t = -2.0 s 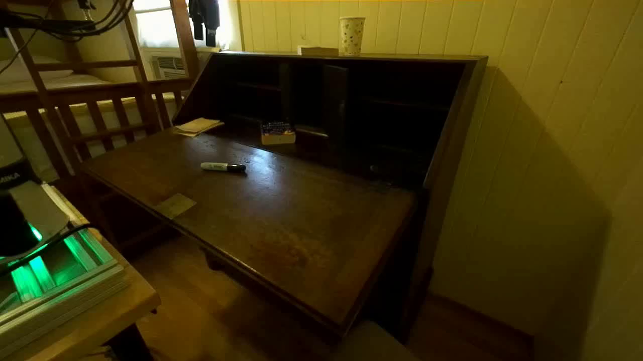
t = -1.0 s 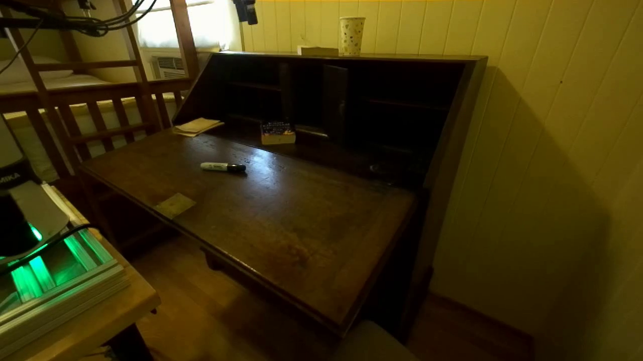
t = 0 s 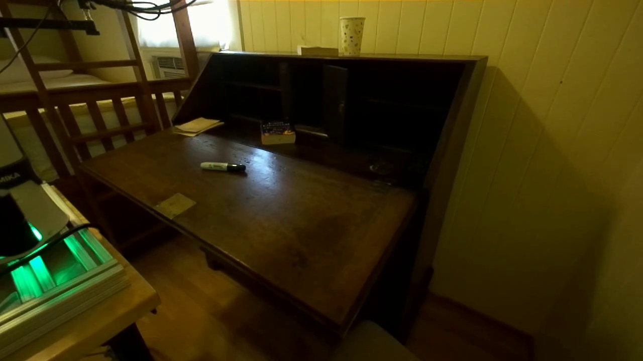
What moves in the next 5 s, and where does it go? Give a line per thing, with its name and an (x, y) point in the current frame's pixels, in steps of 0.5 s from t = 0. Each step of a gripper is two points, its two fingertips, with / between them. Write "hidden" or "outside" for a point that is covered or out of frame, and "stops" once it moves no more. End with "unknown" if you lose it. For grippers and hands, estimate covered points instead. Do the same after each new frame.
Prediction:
gripper: outside outside outside/(303, 2) (338, 4)/(315, 10) (329, 8)/(308, 9) (329, 9)/(308, 9) (328, 13)/(308, 13) (324, 25)/(304, 24) (317, 38)/(308, 37) (312, 45)/(312, 45) (308, 46)/(308, 46)

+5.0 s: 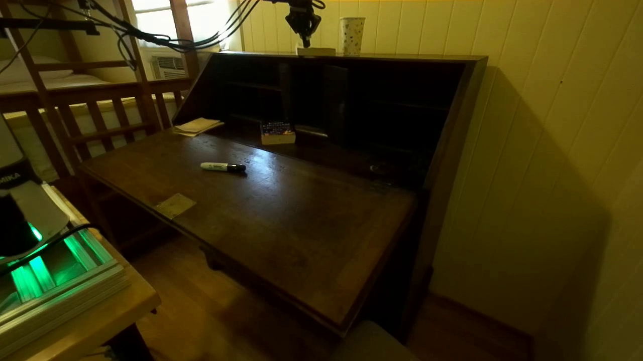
gripper: (308, 46)/(308, 46) (305, 47)/(305, 47) (305, 47)/(305, 47) (306, 47)/(306, 47) (308, 47)/(308, 47) (317, 42)/(308, 42) (318, 24)/(301, 22) (316, 29)/(303, 20) (316, 30)/(303, 21) (315, 35)/(305, 23) (314, 41)/(309, 23)

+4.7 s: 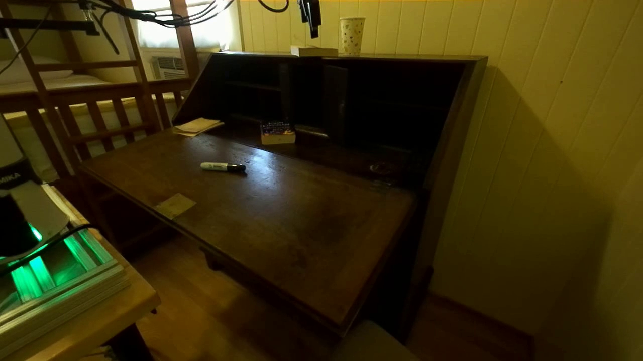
gripper: (315, 36)/(307, 22) (314, 44)/(309, 24) (309, 53)/(303, 30) (308, 55)/(301, 30) (308, 58)/(302, 31) (306, 60)/(303, 33) (308, 61)/(306, 33) (307, 64)/(305, 36) stops

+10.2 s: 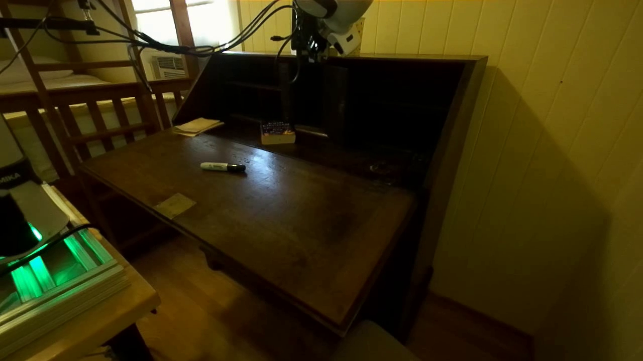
gripper: (308, 61)/(309, 50) (308, 61)/(308, 50) (300, 60)/(300, 49) (300, 59)/(301, 48) (301, 58)/(301, 48) (301, 64)/(300, 39) (300, 63)/(301, 34) (299, 61)/(300, 36) (297, 60)/(297, 50) (297, 56)/(297, 48) (292, 56)/(292, 49)

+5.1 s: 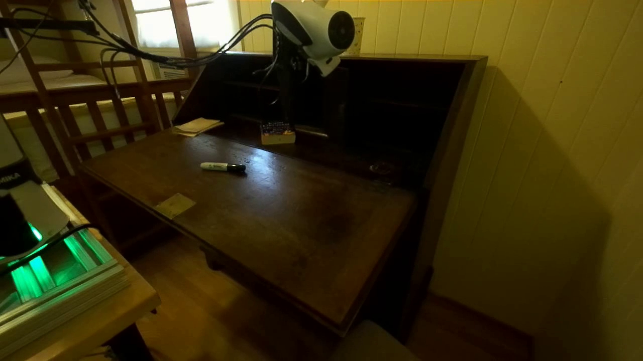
thick paperback book: hidden hidden hidden hidden hidden hidden (269, 91) (270, 99) (272, 103) (272, 107) (273, 111)
gripper: (290, 56)/(290, 49) (278, 56)/(278, 48) (265, 57)/(265, 49) (261, 59)/(261, 51) (260, 60)/(260, 52) (254, 66)/(255, 58) (247, 79)/(248, 71) (251, 88)/(252, 81) (252, 93)/(253, 86) (251, 97)/(252, 90) (250, 101)/(251, 94)

